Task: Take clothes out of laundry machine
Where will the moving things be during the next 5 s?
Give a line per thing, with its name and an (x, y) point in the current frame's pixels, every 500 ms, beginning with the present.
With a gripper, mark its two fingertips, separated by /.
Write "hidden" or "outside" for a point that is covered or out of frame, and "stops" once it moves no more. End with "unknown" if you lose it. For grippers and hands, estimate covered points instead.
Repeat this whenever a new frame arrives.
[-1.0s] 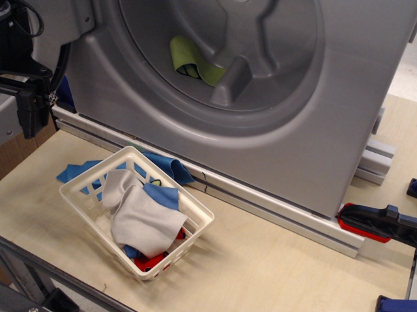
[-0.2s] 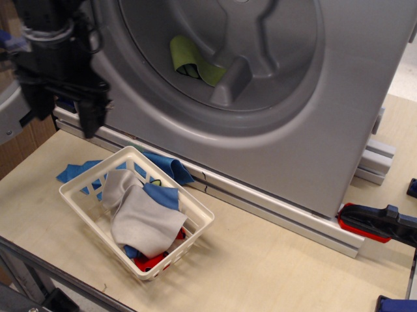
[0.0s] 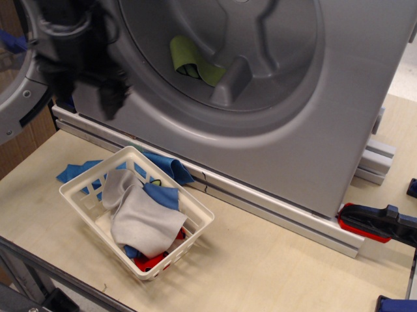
green cloth with black trim: (193, 63) (193, 63) (193, 63) (195, 67) (193, 75) (170, 79) (143, 81) (138, 165) (132, 214) (127, 208) (126, 203)
black robot gripper: (63, 101)/(109, 118) (135, 61)/(172, 83) (161, 44)/(195, 69) (171, 53)/(198, 75) (176, 66)/(190, 81) (158, 69)/(164, 78) (132, 68)/(137, 74) (124, 153)/(129, 160) (119, 203)/(124, 210) (98, 200)/(127, 213) (78, 178)/(125, 197)

